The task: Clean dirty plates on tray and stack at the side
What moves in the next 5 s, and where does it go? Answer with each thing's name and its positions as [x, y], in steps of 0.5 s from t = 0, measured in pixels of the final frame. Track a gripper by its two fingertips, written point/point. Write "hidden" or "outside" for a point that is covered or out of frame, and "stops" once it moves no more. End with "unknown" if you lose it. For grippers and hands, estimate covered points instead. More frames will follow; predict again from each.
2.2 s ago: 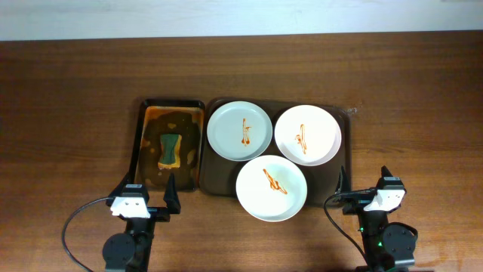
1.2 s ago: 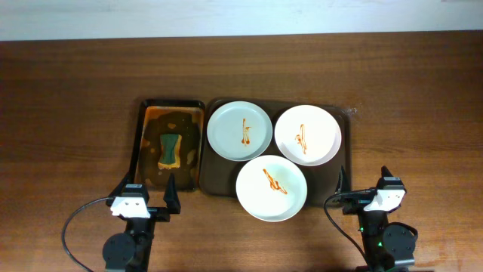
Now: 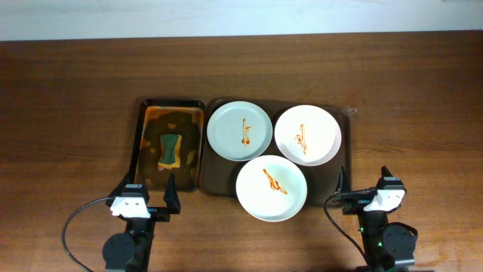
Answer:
green and yellow sponge: [170, 151] [170, 151] [170, 151] [170, 151] [170, 151] [171, 147] [175, 139] [180, 136] [180, 136] [189, 134] [194, 125]
robot's left gripper: [132, 174]/[172, 174] [132, 174]/[172, 174] [129, 159]/[171, 158] [139, 165]/[178, 164] [156, 143]/[176, 142] [172, 154]/[172, 154] [175, 138]/[175, 138] [180, 139]/[180, 139] [180, 139]/[180, 139] [183, 140]/[183, 140] [189, 123]/[189, 123]
robot's right gripper: [342, 167]/[381, 167] [343, 170]/[382, 170] [341, 163]/[381, 165] [326, 164]/[363, 163] [322, 164]/[357, 165] [322, 164]/[357, 165] [312, 178]/[326, 179] [303, 186]/[309, 187] [304, 187]/[307, 188] stops

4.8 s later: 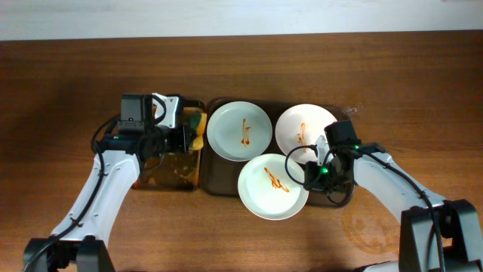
green and yellow sponge: [195, 131] [194, 118] [240, 148] [286, 177] [260, 166] [230, 153] [202, 143] [176, 137] [165, 134] stops
cream white plate: [273, 187] [273, 187] [273, 186] [273, 185] [274, 183] [275, 181] [278, 167] [286, 134] [318, 126] [366, 136] [389, 140]
robot's left gripper: [195, 134]/[195, 134] [192, 119]/[192, 119] [254, 156]/[254, 156] [289, 179]/[289, 179] [283, 182]/[283, 182] [250, 173]/[250, 173] [176, 138]/[176, 138] [163, 137]/[163, 137] stops
robot's right gripper: [305, 186]/[305, 186] [305, 186]/[305, 186] [305, 186]/[305, 186] [305, 186]/[305, 186] [305, 186]/[305, 186] [304, 185]/[304, 185] [321, 156]/[321, 156] [313, 130]/[313, 130] [344, 129]/[344, 129] [424, 164]/[424, 164] [328, 135]/[339, 138]

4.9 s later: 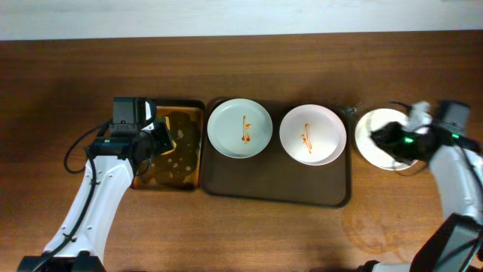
green and yellow sponge: [165, 134] [166, 135] [176, 137] [226, 144] [258, 160] [244, 154] [217, 147] [177, 138] [175, 146] [177, 151] [184, 148]
pale blue plate: [240, 128] [239, 133] [239, 141] [246, 164] [247, 164] [246, 164] [253, 157] [266, 142] [273, 130] [292, 119] [359, 120]
robot's left gripper: [163, 139]/[163, 139] [163, 140]/[163, 140] [166, 140]/[166, 140] [227, 147]/[227, 147] [257, 163]/[257, 163] [260, 172]/[260, 172] [225, 154]/[225, 154] [175, 141]/[175, 141] [167, 156]/[167, 156] [167, 157]/[167, 157] [198, 155]/[198, 155]
robot's right gripper: [363, 134]/[373, 141] [263, 143]/[274, 145] [262, 158]/[263, 158] [278, 170]/[278, 170] [278, 170]/[278, 170] [278, 170]/[278, 170] [278, 170]/[279, 170] [303, 138]/[303, 138] [309, 118]/[309, 118] [324, 117]/[325, 117] [392, 134]/[392, 134]

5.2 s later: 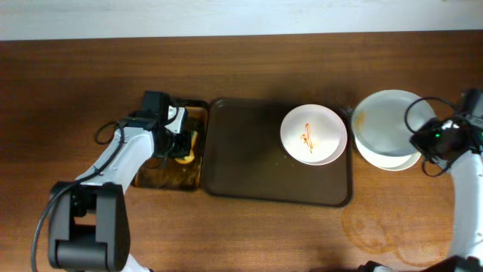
green and yellow sponge: [186, 147] [180, 148] [182, 145] [184, 143] [185, 143] [181, 128] [180, 107] [187, 120] [238, 144] [288, 165] [280, 165]
pale blue plate: [393, 123] [389, 140] stops
pinkish white plate: [314, 134] [314, 134] [298, 144] [281, 153] [272, 159] stops
robot's left gripper: [187, 149]/[187, 149] [181, 150]/[181, 150] [181, 150]/[181, 150] [181, 150]/[181, 150] [180, 153]/[180, 153] [184, 128]/[184, 128] [168, 93]/[168, 93] [174, 110]/[174, 110] [241, 139]/[241, 139] [294, 171]/[294, 171] [282, 170]/[282, 170]
robot's right gripper: [424, 144]/[424, 144] [376, 132]/[389, 142] [329, 156]/[338, 160] [305, 163]/[305, 163] stops

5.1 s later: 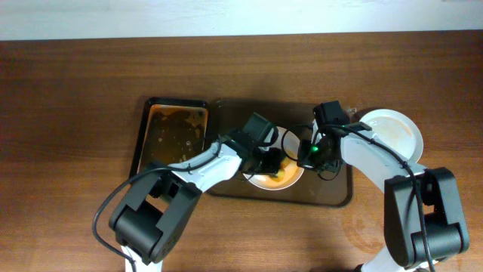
green and yellow sponge: [278, 165] [222, 137] [185, 137] [178, 145] [177, 144] [180, 142] stops
pinkish white plate: [272, 158] [279, 153] [298, 136] [299, 125] [305, 130] [366, 128] [386, 134] [390, 140] stops
robot's left gripper: [278, 167]/[278, 167] [233, 139]/[233, 139] [179, 138]/[179, 138] [166, 149]/[166, 149] [176, 146]/[176, 146] [183, 147]/[183, 147] [160, 130]/[187, 130] [142, 169]/[178, 164] [123, 174]/[166, 170] stops
robot's right gripper: [302, 164]/[303, 164] [305, 163]/[305, 163] [335, 132]/[335, 132] [329, 121]/[329, 121] [336, 129]/[336, 129] [394, 140]/[394, 141] [367, 137]/[385, 146] [322, 163]/[357, 162] [338, 172]/[378, 169] [337, 167]/[377, 161] [330, 171]/[368, 165]

